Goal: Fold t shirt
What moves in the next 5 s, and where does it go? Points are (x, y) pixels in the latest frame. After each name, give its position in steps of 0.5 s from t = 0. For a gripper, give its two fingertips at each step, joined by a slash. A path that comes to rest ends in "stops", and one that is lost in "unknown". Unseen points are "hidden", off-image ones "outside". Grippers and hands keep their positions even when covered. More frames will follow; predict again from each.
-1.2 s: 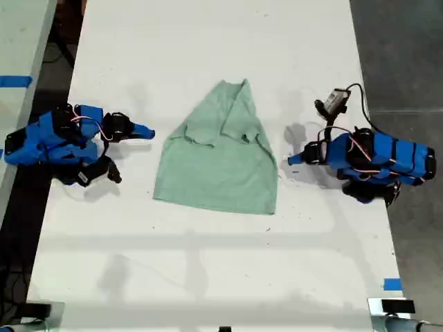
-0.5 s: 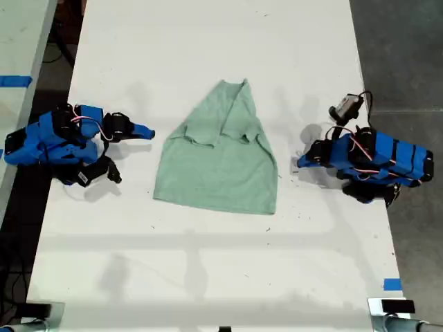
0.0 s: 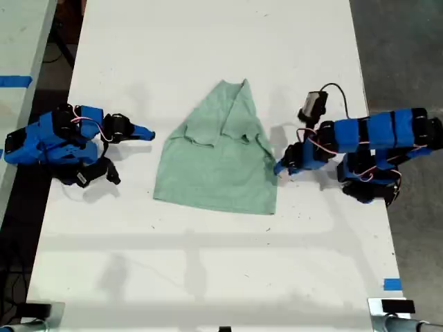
green t-shirt: (219, 158) (227, 158) (235, 158) (228, 158) (224, 156) stops
robot's right gripper: (286, 170)/(295, 172) (281, 174)/(282, 174) (285, 162)/(285, 162) (257, 154)/(258, 154) (232, 162)/(235, 162) (239, 156)/(241, 156) (287, 156)/(288, 156) (292, 164)/(292, 164) stops

